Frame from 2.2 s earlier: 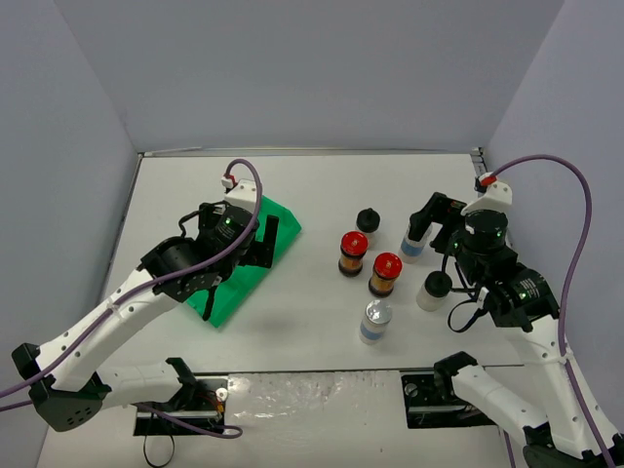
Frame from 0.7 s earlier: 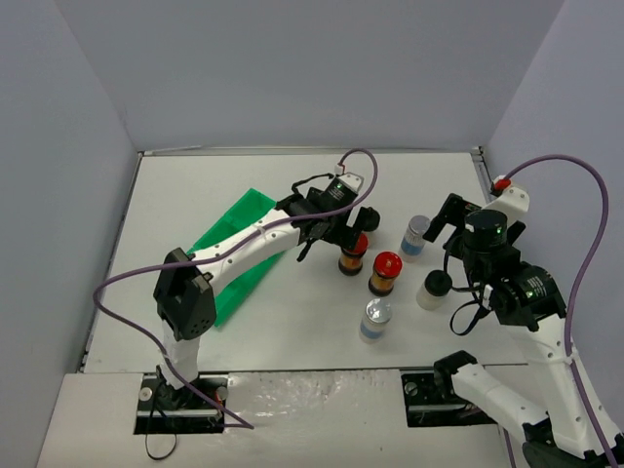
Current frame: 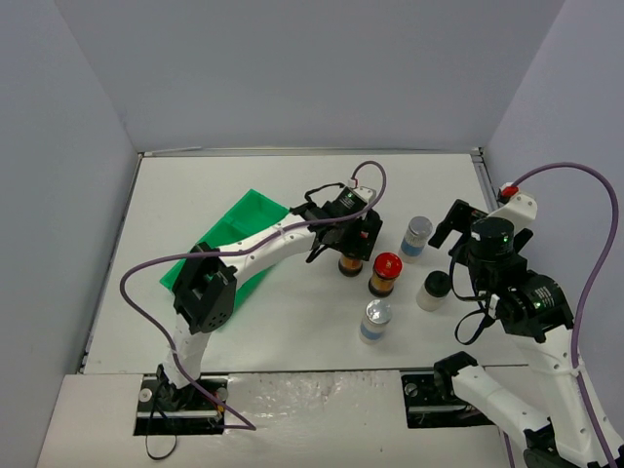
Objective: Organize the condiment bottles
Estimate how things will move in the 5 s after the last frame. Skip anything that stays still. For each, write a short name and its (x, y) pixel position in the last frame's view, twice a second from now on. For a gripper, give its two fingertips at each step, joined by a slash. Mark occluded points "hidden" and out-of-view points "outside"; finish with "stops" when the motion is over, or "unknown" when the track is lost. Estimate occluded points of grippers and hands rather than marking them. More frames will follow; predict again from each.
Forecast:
red-lidded sauce jar: (353, 254) (353, 254) (348, 249) (333, 234) (294, 218) (254, 200) (253, 205) stops
robot's left gripper: (343, 245)/(371, 256) (349, 252)/(369, 260) (345, 251)/(365, 260) (331, 232)/(352, 242) (260, 195)/(284, 200) (254, 196)/(276, 198) (250, 204)/(271, 204) (253, 208)/(273, 208) (247, 208)/(270, 208) (235, 201)/(266, 200) (296, 194)/(329, 206)

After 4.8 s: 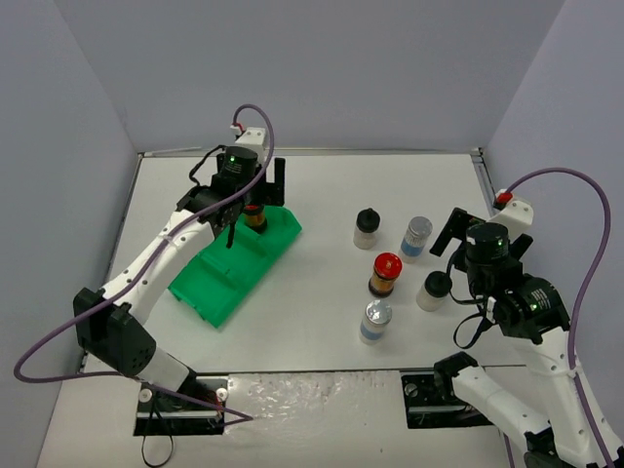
red-lidded sauce jar: (385, 275) (385, 275) (385, 275) (385, 275) (383, 273) (369, 265) (327, 226) (274, 206) (269, 218) stops
robot's left gripper: (251, 186)/(285, 191) (338, 227)/(367, 245) (366, 250)/(393, 270) (379, 258)/(405, 278) (381, 262)/(400, 278) (375, 260)/(393, 273) (337, 225)/(357, 238) (272, 194)/(294, 199) (265, 213)/(286, 216) (267, 216)/(287, 219) (261, 212)/(290, 214)
robot's right gripper: (443, 234)/(483, 250) (457, 215)/(498, 235) (462, 216)/(503, 237) (463, 221)/(504, 242) (463, 225)/(504, 246) (463, 226)/(503, 247) (461, 228)/(502, 249) (461, 229)/(501, 249) (460, 229)/(500, 250) stops

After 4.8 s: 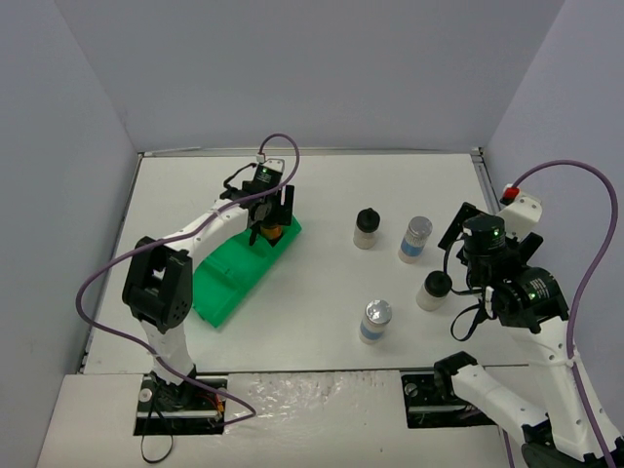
black-capped white shaker: (367, 228) (367, 228) (367, 228) (367, 228) (367, 228) (367, 228) (367, 228) (367, 228) (366, 228) (344, 223) (289, 219)
robot's left gripper: (265, 216)/(288, 219) (257, 201)/(288, 205) (319, 196)/(350, 208) (341, 213)/(369, 227) (358, 209)/(384, 223) (360, 221)/(384, 232) (359, 221)/(383, 233) (362, 216)/(386, 229) (364, 218)/(380, 227) (346, 226)/(362, 235) (290, 209)/(311, 217)

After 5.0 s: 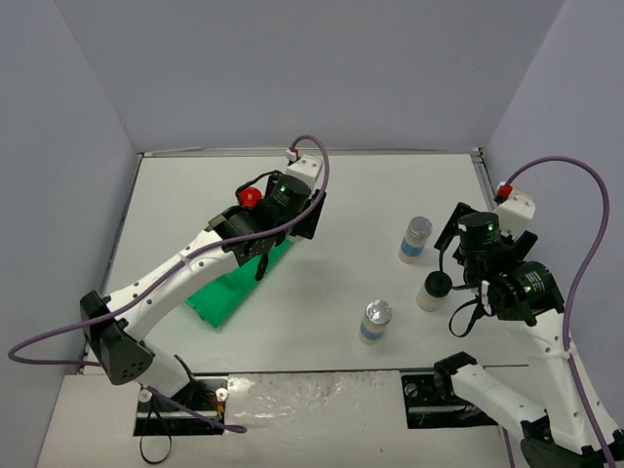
black-capped white shaker: (293, 218) (229, 233) (227, 236) (229, 238) (227, 238) (225, 238) (225, 242) stops
robot's left gripper: (290, 209)/(311, 217) (218, 228)/(240, 229) (217, 227)/(238, 226) (222, 229)/(242, 227) (218, 230)/(238, 227) (217, 231)/(237, 228) (218, 235)/(237, 232) (213, 237)/(238, 233) (208, 232)/(237, 228) (294, 196)/(327, 205) (382, 238)/(408, 253)
robot's right gripper: (453, 233)/(493, 252) (447, 231)/(487, 249) (445, 232)/(484, 249) (443, 231)/(483, 249) (443, 232)/(483, 249) (443, 232)/(482, 249) (442, 232)/(482, 249) (442, 233)/(481, 250) (441, 233)/(481, 250) (460, 225)/(500, 245) (490, 225)/(532, 252)

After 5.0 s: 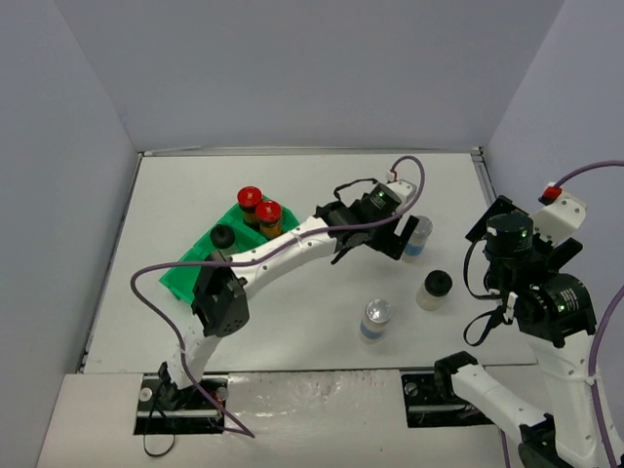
black-capped white shaker: (434, 291) (434, 291) (434, 291) (433, 289) (428, 288) (421, 282) (408, 263) (355, 222) (285, 224) (250, 241) (247, 248)
robot's left gripper: (378, 236)/(404, 251) (426, 260)/(450, 280) (427, 275)/(448, 297) (429, 275)/(449, 297) (433, 277)/(447, 292) (420, 277)/(434, 293) (413, 264)/(428, 280) (366, 203)/(385, 217) (271, 210)/(293, 217) (244, 232)/(266, 236) (242, 241)/(264, 244)
robot's right gripper: (490, 224)/(531, 251) (493, 231)/(534, 258) (494, 234)/(535, 262) (491, 235)/(533, 262) (491, 235)/(532, 262) (493, 231)/(535, 259) (509, 195)/(554, 225) (499, 191)/(544, 218) (482, 187)/(526, 211) (471, 190)/(514, 212) (467, 194)/(509, 215)

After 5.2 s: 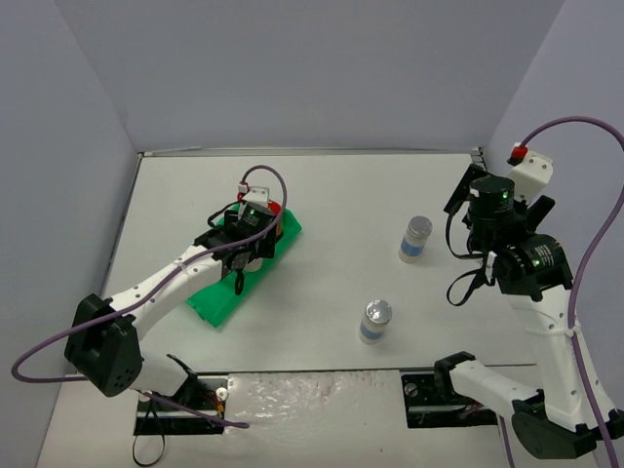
robot's left gripper: (245, 241)/(266, 244) (241, 240)/(262, 241) (238, 244)/(259, 245) (239, 247)/(260, 248) (239, 249)/(261, 250) (236, 251)/(264, 252) (228, 241)/(259, 243) (260, 249)/(292, 258) (343, 279)/(371, 297) (379, 296)/(406, 316) (373, 309)/(398, 331)
robot's right gripper: (466, 196)/(509, 217) (467, 197)/(510, 218) (467, 198)/(509, 219) (465, 199)/(508, 220) (464, 201)/(507, 221) (462, 203)/(505, 222) (460, 203)/(502, 222) (458, 206)/(500, 225) stops

